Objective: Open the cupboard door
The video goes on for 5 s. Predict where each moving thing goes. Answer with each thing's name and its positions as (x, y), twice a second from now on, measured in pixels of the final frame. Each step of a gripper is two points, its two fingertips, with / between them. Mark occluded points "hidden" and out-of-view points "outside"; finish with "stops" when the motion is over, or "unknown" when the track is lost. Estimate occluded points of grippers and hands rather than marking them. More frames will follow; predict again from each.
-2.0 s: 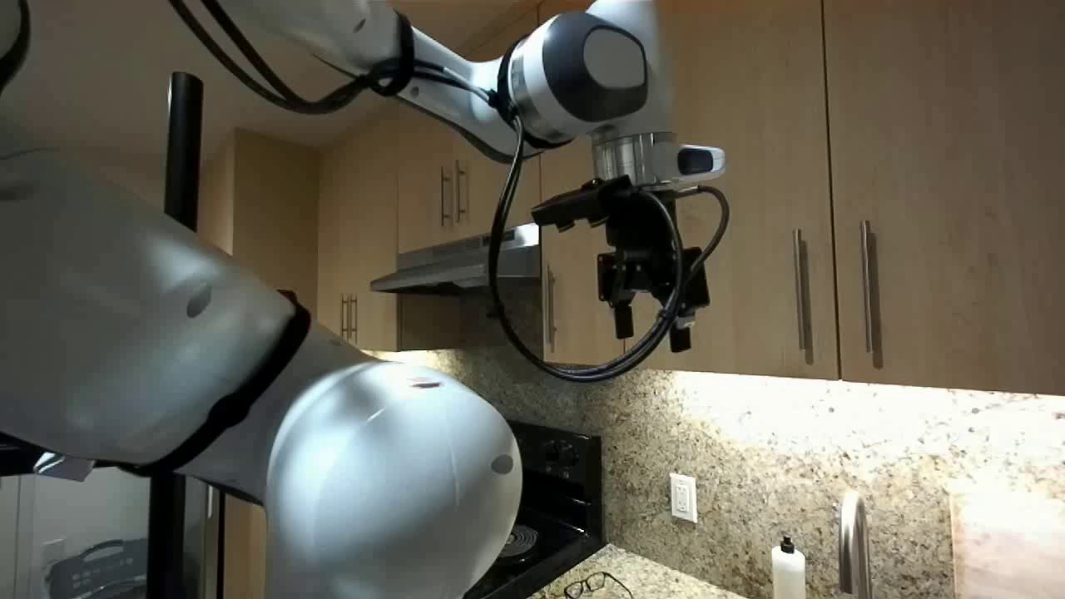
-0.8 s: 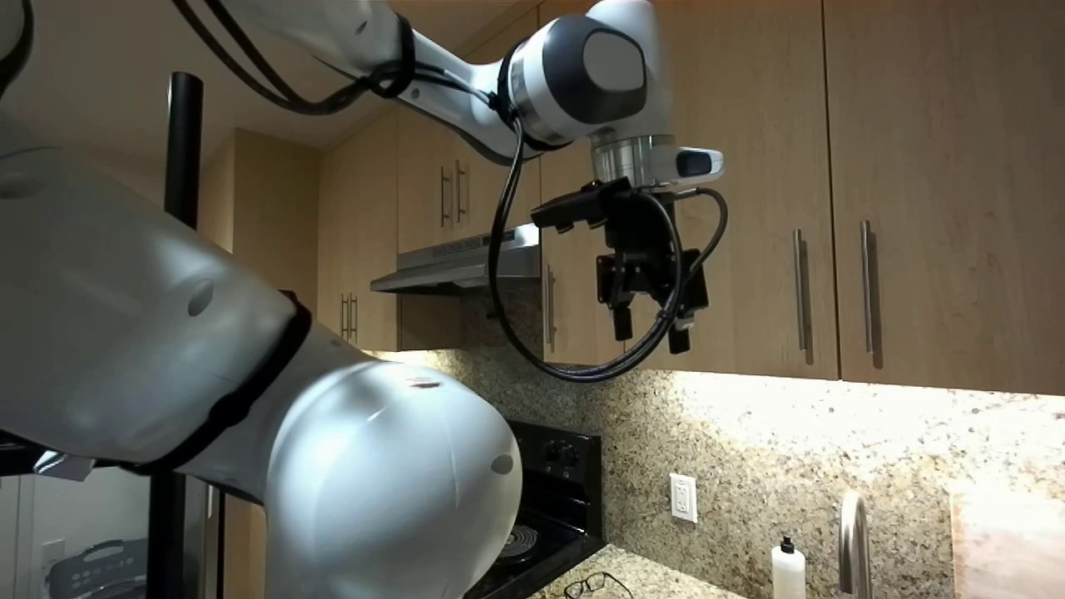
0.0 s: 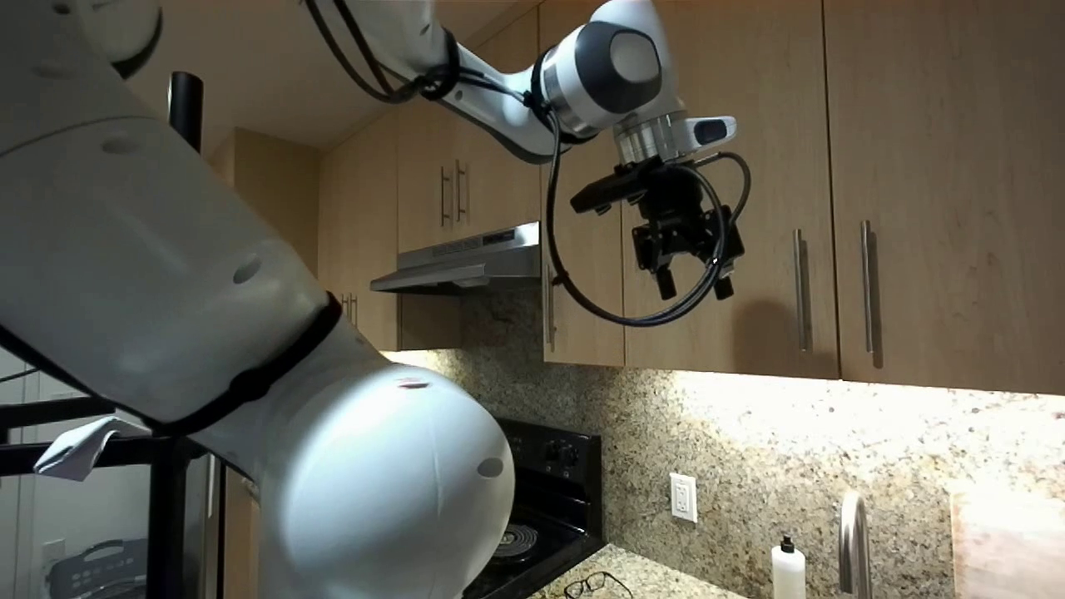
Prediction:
gripper: (724, 297)/(673, 298) (763, 269)/(712, 277) (775, 252)/(717, 261) (785, 254)/(724, 258) (790, 252)/(731, 250) (797, 245)/(739, 241) (808, 253)/(750, 247) (818, 264)/(762, 253) (807, 263)/(755, 249) (804, 264)/(754, 244) (796, 274)/(749, 252)

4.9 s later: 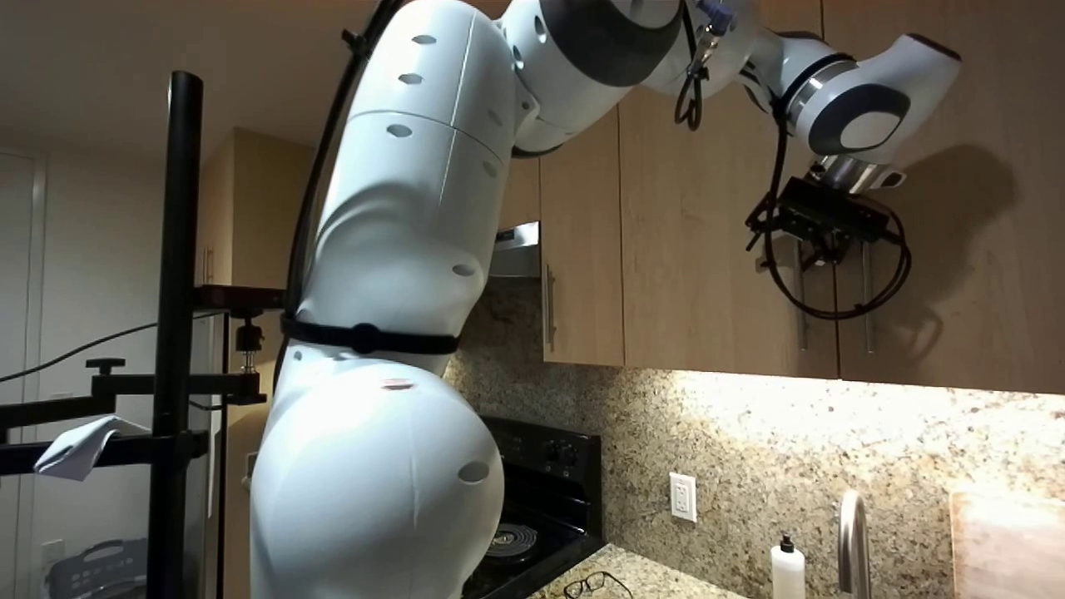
wooden cupboard door with metal handle: (726, 188) (726, 188) (724, 188) (722, 188) (720, 189) (717, 190) (713, 190) (709, 192) (703, 192) (698, 193) (692, 193)
gripper: (797, 273)/(750, 251) (796, 276)/(748, 254) (793, 276)/(745, 255) (789, 275)/(740, 255) (783, 272)/(731, 253) (775, 270)/(721, 257) (766, 270)/(710, 262) (758, 270)/(702, 264) (751, 270)/(696, 264) (739, 273)/(686, 267) (731, 276)/(682, 267)

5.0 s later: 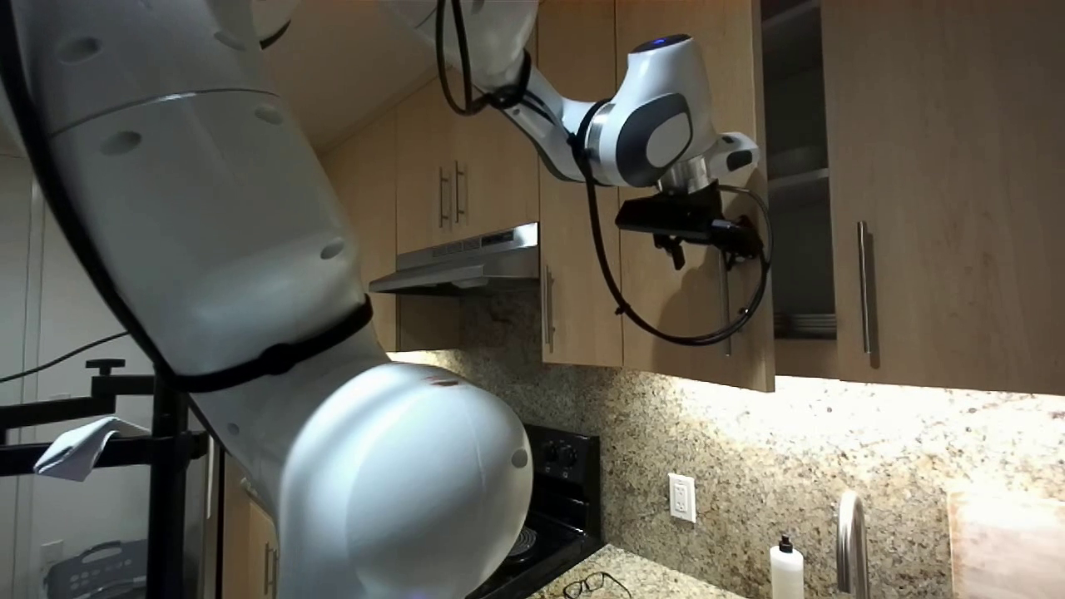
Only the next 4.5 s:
wooden cupboard door with metal handle: (692, 193) (685, 193) (676, 195) (669, 195) (665, 195) (659, 196) (652, 196) (647, 197) stops
gripper: (731, 276)/(682, 267) (717, 276)/(670, 265) (703, 277)/(660, 263) (692, 277)/(652, 261) (684, 277)/(647, 260) (675, 277)/(640, 259) (664, 278)/(632, 258) (656, 278)/(626, 258) (647, 278)/(620, 257) (643, 278)/(617, 257)

